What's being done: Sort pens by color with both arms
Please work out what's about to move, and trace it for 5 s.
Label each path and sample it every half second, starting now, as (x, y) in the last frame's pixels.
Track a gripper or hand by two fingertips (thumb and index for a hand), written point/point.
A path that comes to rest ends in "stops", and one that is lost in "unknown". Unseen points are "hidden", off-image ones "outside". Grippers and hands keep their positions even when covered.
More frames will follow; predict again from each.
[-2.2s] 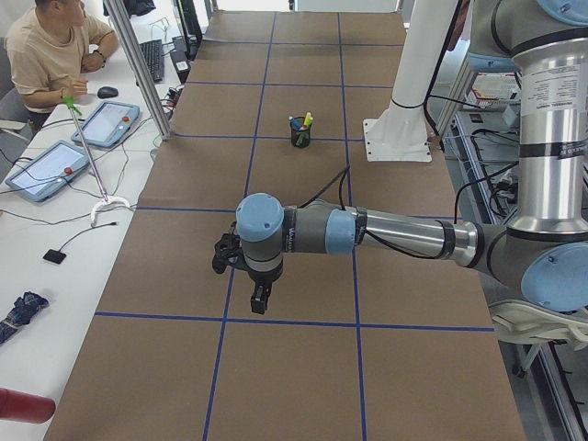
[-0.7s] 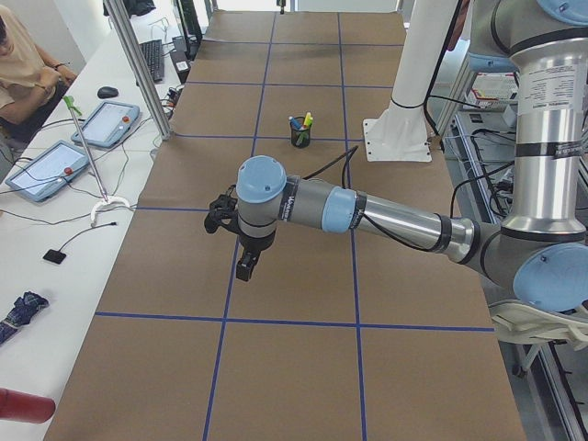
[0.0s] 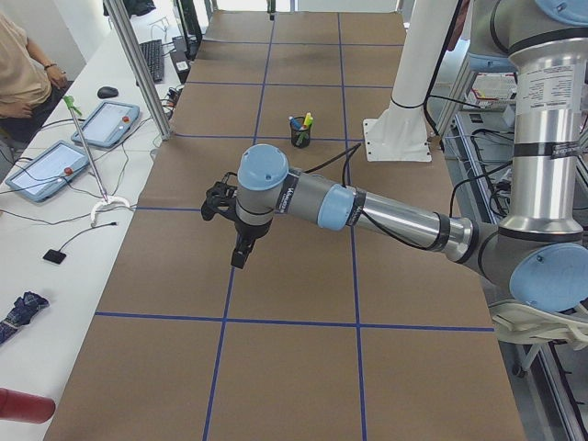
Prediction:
hand on the left: (30, 107)/(35, 113) (24, 112)/(27, 119) (18, 118)/(20, 124) (10, 120)/(11, 126) (5, 115)/(5, 121) (7, 105)/(6, 111) (15, 108)/(15, 114) (31, 111)/(31, 117) (43, 103)/(44, 110) (55, 94)/(57, 100) (66, 84)/(69, 91)
hand on the right: (57, 80)/(62, 87) outside outside outside (41, 70)/(47, 74) (44, 78)/(49, 85) (38, 82)/(44, 88) (54, 90)/(58, 96) (62, 85)/(64, 91) (69, 77)/(68, 84) (74, 68)/(71, 74)
robot's left gripper: (240, 262)/(254, 232) (235, 232)/(244, 204) (236, 211)/(243, 186) (243, 202)/(250, 180) (247, 198)/(254, 176) stops
robot's right gripper: (273, 22)/(270, 15) (268, 28)/(267, 22) (264, 41)/(265, 35) (270, 64)/(272, 56) (280, 86)/(283, 76) (287, 98)/(290, 86) (287, 109)/(290, 97) (286, 118)/(288, 109) (288, 122)/(289, 114) stops

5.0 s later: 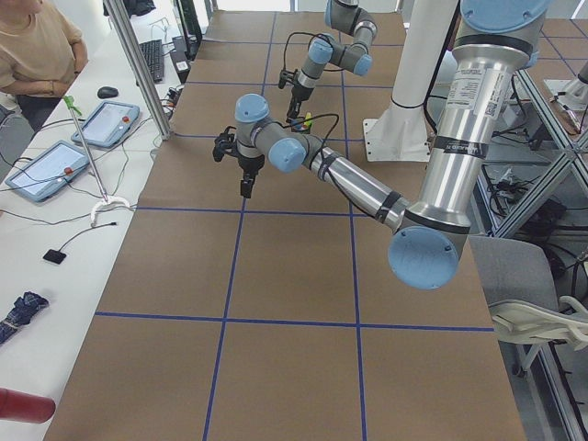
blue pen: (297, 128) (296, 124) (296, 121) (290, 113) (278, 101) (266, 89) (249, 84) (232, 82) (214, 80) (216, 90) (226, 106)
hand on the left: (65, 85)/(68, 92) (77, 74)/(81, 80) (90, 63)/(95, 69) (96, 58)/(101, 63) (96, 58)/(101, 63) (96, 58)/(101, 63) (98, 64)/(103, 70) (100, 73)/(106, 78) (103, 81)/(109, 86) (106, 84)/(112, 89) (108, 85)/(115, 90)
hand on the right: (74, 71)/(72, 77) (67, 43)/(62, 46) (59, 15)/(53, 15) (57, 2)/(50, 0) (59, 2)/(53, 0) (62, 3)/(56, 0) outside outside outside outside outside
robot's right gripper: (288, 123)/(289, 117) (288, 121)/(288, 119) (287, 117)/(287, 115) (282, 106)/(282, 103) (272, 92)/(273, 90) (258, 80)/(259, 78) (239, 76)/(240, 74) (217, 70)/(218, 68) (207, 67)/(209, 64) (208, 74)/(210, 72) (210, 81)/(217, 74)

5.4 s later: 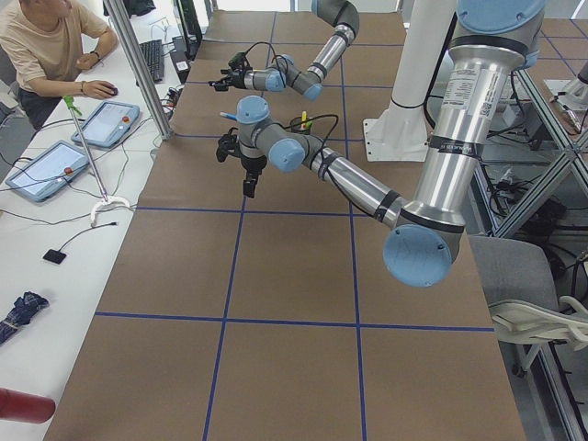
hand on the left: (110, 85)/(118, 90) (89, 53)/(93, 54) (69, 20)/(68, 18) (57, 6)/(55, 1) (55, 7)/(52, 1) stops
robot's left gripper: (251, 196)/(258, 175) (250, 192)/(258, 171) (249, 176)/(254, 155) (264, 149)/(266, 130) (278, 134)/(278, 118) (291, 130)/(292, 118) (299, 129)/(301, 119) (304, 129)/(308, 120) (303, 129)/(307, 121) (302, 131)/(306, 123) (303, 130)/(305, 126)
robot's right gripper: (210, 83)/(221, 72) (212, 83)/(222, 73) (213, 82)/(222, 72) (227, 77)/(233, 65) (240, 68)/(243, 57) (243, 58)/(244, 47) stops

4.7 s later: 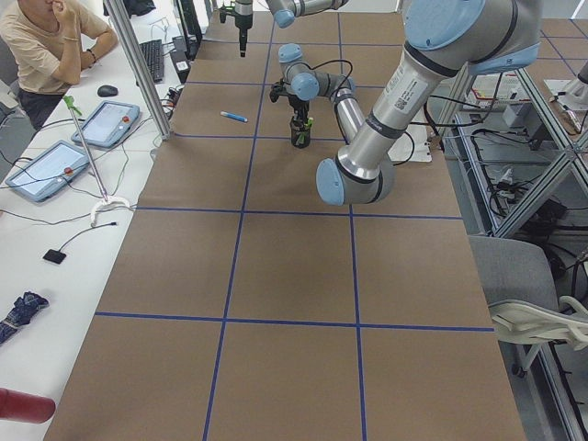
white marker with red cap: (300, 134) (299, 133) (298, 131) (297, 122) (286, 115) (274, 109) (248, 117) (231, 122) (227, 123) (224, 124) (223, 124)
robot's left gripper: (302, 130)/(306, 124) (303, 129)/(305, 126) (304, 125)/(305, 122) (304, 118)/(305, 114) (300, 106)/(302, 103) (285, 106)/(286, 103) (258, 119)/(259, 116) (236, 122)/(237, 119) (229, 118)/(231, 115) (228, 118)/(229, 115) (226, 121)/(232, 110)

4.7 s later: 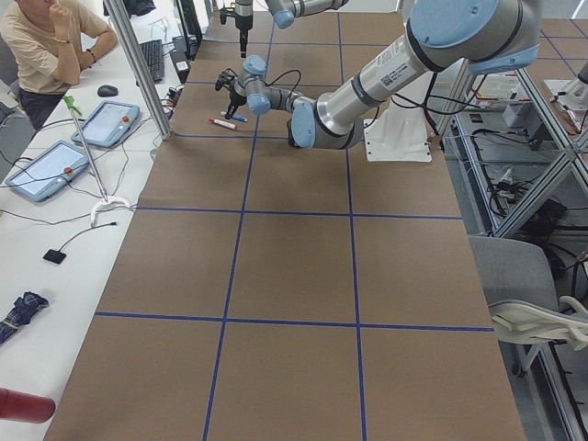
hand on the left: (53, 12)/(51, 5) (54, 13)/(53, 6) (54, 12)/(53, 6) (52, 11)/(49, 4) (47, 11)/(44, 4) (49, 12)/(46, 4) (52, 12)/(49, 5) (55, 13)/(53, 6) (61, 14)/(65, 10) (69, 16)/(78, 14) (74, 18)/(87, 18)
robot's left gripper: (228, 118)/(230, 114) (226, 121)/(233, 107) (230, 110)/(238, 96) (242, 108)/(249, 93) (261, 113)/(268, 97) (276, 128)/(283, 111) (275, 143)/(285, 127) (271, 149)/(283, 134) stops
robot's right gripper: (245, 58)/(245, 48) (244, 58)/(245, 48) (244, 58)/(245, 47) (244, 57)/(245, 47) (244, 56)/(245, 46) (251, 63)/(252, 53) (263, 80)/(264, 71) (280, 94)/(279, 86) (292, 105)/(290, 99) (296, 110)/(294, 107) (299, 114)/(299, 111)

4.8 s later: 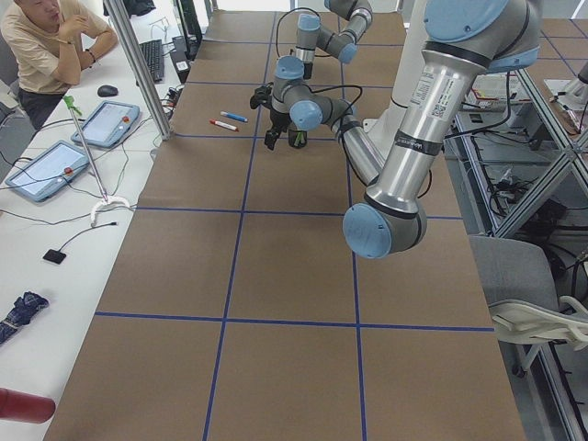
green highlighter: (301, 130) (301, 130) (301, 130) (301, 129) (301, 128) hidden hidden hidden (234, 107) (216, 112) (211, 118)
hand on the left: (73, 17)/(86, 17) (74, 20)/(88, 20) (75, 22)/(89, 23) (75, 23)/(90, 25) (75, 22)/(89, 24) (73, 18)/(86, 19) (73, 17)/(85, 17) (81, 25)/(92, 29) (81, 27)/(89, 31) (62, 14)/(62, 9) (53, 11)/(52, 2)
robot's right gripper: (298, 112)/(296, 109) (302, 119)/(303, 115) (304, 122)/(305, 119) (305, 121)/(305, 120) (303, 117)/(304, 116) (301, 102)/(302, 102) (286, 89)/(287, 88) (263, 92)/(264, 90) (239, 102)/(241, 100) (221, 110)/(223, 108) (214, 115)/(216, 112)

